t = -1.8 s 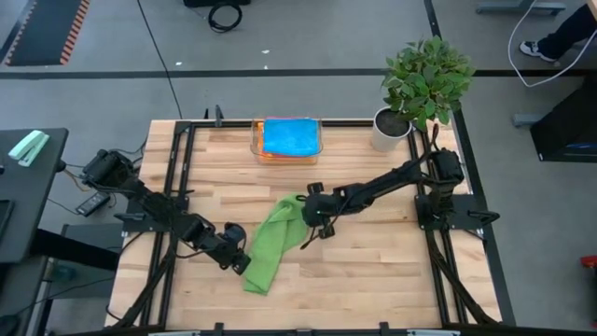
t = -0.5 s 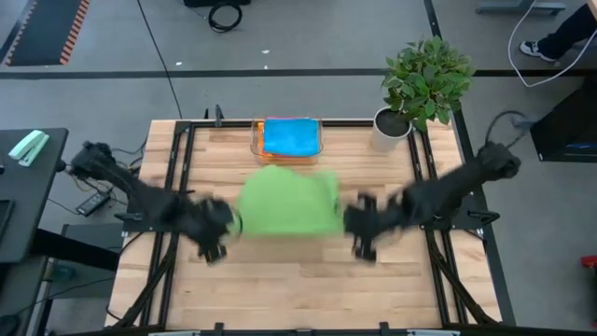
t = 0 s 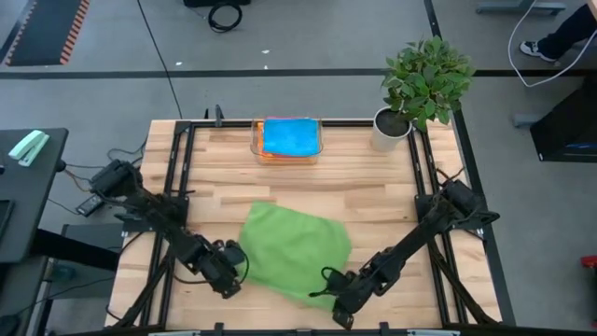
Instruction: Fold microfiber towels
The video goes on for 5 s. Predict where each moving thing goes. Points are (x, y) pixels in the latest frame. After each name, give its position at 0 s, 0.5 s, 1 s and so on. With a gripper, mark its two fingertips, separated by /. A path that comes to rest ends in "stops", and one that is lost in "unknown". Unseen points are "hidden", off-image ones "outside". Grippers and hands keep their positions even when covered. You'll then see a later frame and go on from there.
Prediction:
green microfiber towel: (291, 254) (290, 260) (290, 261) (281, 249) (276, 240) (279, 243) (278, 246) (275, 246) (275, 246) (275, 244) (274, 241)
robot's left gripper: (234, 273)/(236, 276) (222, 267)/(226, 278) (272, 259)/(273, 259) (256, 235)/(256, 235) (271, 230)/(271, 231) (278, 267)/(278, 267) (265, 275)/(265, 276) (262, 311)/(262, 316) (260, 307)/(260, 314) (260, 307)/(260, 308) (272, 287)/(272, 287)
robot's right gripper: (334, 312)/(335, 310) (338, 275)/(341, 262) (342, 236)/(343, 235) (351, 248)/(352, 247) (342, 241)/(342, 240) (333, 252)/(333, 252) (331, 258)/(331, 257) (336, 272)/(335, 268) (333, 270)/(332, 266) (340, 285)/(338, 279) (322, 305)/(320, 298)

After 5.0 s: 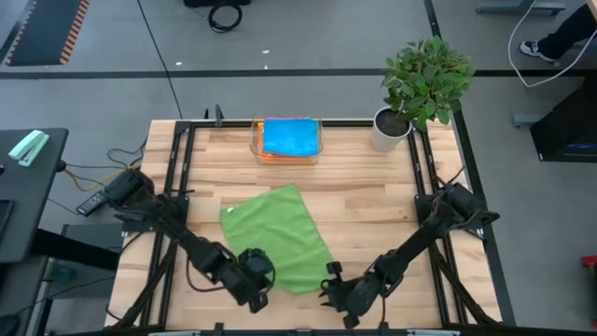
green microfiber towel: (274, 241) (273, 234) (273, 233) (273, 233) (273, 233) (273, 233) (269, 230) (267, 224) stops
robot's left gripper: (272, 287)/(272, 287) (252, 257)/(253, 257) (251, 258)/(251, 258) (251, 258)/(252, 259) (252, 258)/(252, 258) (253, 258)/(253, 258) (239, 258)/(239, 258) (225, 222)/(225, 222) (223, 212)/(223, 212) (218, 205)/(220, 208) (232, 212)/(234, 214)
robot's right gripper: (322, 305)/(320, 298) (331, 290)/(332, 283) (323, 258)/(325, 252) (321, 243)/(322, 237) (324, 245)/(326, 239) (321, 243)/(321, 242) (309, 229)/(309, 228) (300, 192)/(301, 192) (295, 189)/(295, 189) (291, 187)/(294, 183) (299, 226)/(301, 221)

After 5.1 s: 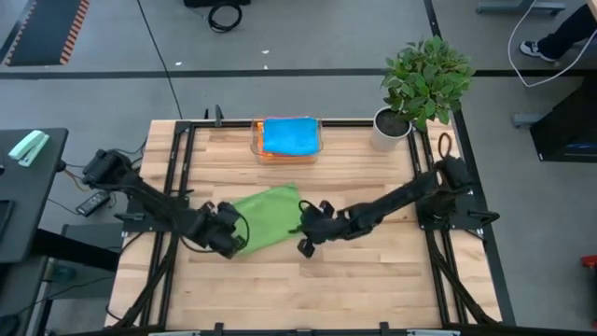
green microfiber towel: (266, 219) (268, 217) (287, 241) (293, 244) (299, 248) (302, 249) (302, 249) (302, 249) (301, 251) (298, 255) (295, 259)
robot's left gripper: (234, 222)/(234, 223) (241, 223)/(241, 223) (291, 279)/(291, 279) (272, 269)/(272, 269) (270, 280)/(270, 281) (301, 276)/(301, 276) (282, 288)/(279, 294) (286, 284)/(281, 295) (283, 289)/(282, 291) (286, 284)/(286, 284) (271, 295)/(270, 295)
robot's right gripper: (298, 226)/(298, 225) (301, 224)/(301, 223) (319, 226)/(319, 226) (299, 277)/(299, 277) (306, 291)/(306, 291) (343, 261)/(343, 260) (337, 268)/(337, 268) (337, 268)/(337, 268) (338, 267)/(339, 267) (339, 266)/(339, 266) (335, 270)/(335, 270)

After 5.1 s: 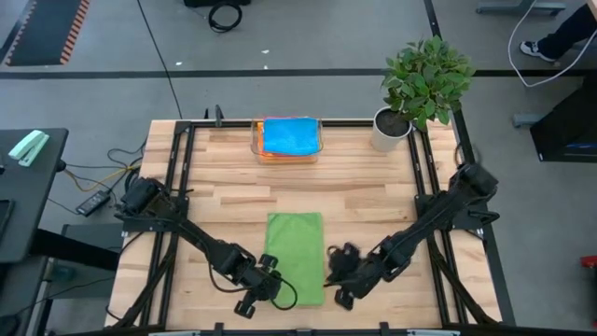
robot's left gripper: (270, 295)/(270, 295) (267, 294)/(267, 294) (264, 295)/(264, 296) (260, 296)/(258, 299) (263, 298)/(254, 308) (269, 293)/(258, 305) (268, 296)/(262, 302) (267, 298)/(266, 299) (268, 297)/(268, 298) (271, 300)/(271, 301) (271, 292)/(271, 293)
robot's right gripper: (329, 278)/(329, 278) (323, 300)/(323, 300) (315, 298)/(315, 297) (315, 298)/(315, 298) (315, 303)/(315, 302) (319, 310)/(317, 299) (321, 317)/(318, 306) (317, 319)/(313, 308) (320, 322)/(317, 312) (323, 308)/(323, 307) (319, 279)/(319, 279)

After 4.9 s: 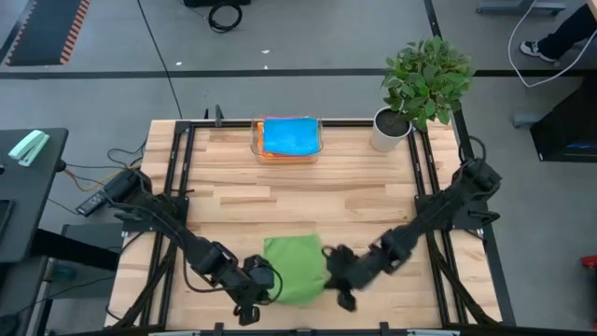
green microfiber towel: (294, 269) (292, 259) (291, 255) (290, 254) (290, 253) (290, 251) (291, 249) (292, 247) stops
robot's left gripper: (272, 302)/(272, 302) (271, 250)/(272, 251) (270, 244)/(270, 245) (270, 243)/(270, 244) (270, 242)/(270, 243) (260, 232)/(262, 237) (276, 242)/(276, 242) (269, 232)/(270, 233) (274, 241)/(274, 243) (268, 267)/(261, 280) (274, 260)/(268, 272)
robot's right gripper: (326, 293)/(326, 293) (320, 252)/(320, 251) (315, 239)/(317, 237) (314, 257)/(314, 256) (306, 243)/(307, 242) (313, 235)/(313, 235) (310, 231)/(310, 231) (315, 225)/(315, 224) (323, 237)/(323, 234) (330, 269)/(324, 258) (325, 265)/(319, 252)

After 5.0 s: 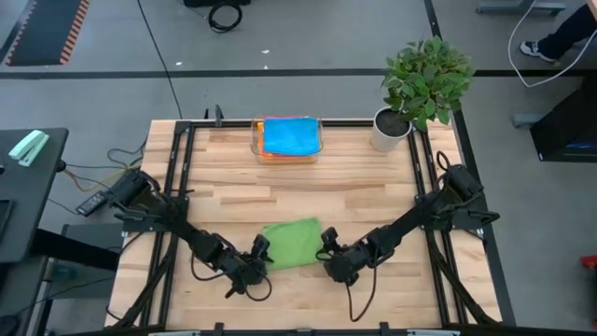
green microfiber towel: (293, 244) (295, 243) (299, 245) (296, 216) (286, 165) (287, 141) (289, 137) stops
robot's left gripper: (274, 260)/(268, 272) (276, 254)/(273, 264) (278, 260)/(278, 260) (271, 201)/(271, 201) (265, 145)/(265, 146) (262, 121)/(262, 121) (267, 124)/(267, 124) (266, 122)/(267, 124) (261, 97)/(265, 103) (276, 116)/(276, 117) (273, 114)/(274, 114)
robot's right gripper: (325, 265)/(319, 252) (323, 260)/(320, 250) (325, 253)/(325, 253) (326, 199)/(326, 199) (311, 145)/(312, 144) (307, 120)/(308, 120) (313, 119)/(313, 119) (308, 106)/(315, 102) (302, 119)/(302, 119) (307, 125)/(307, 125) (308, 125)/(308, 125)

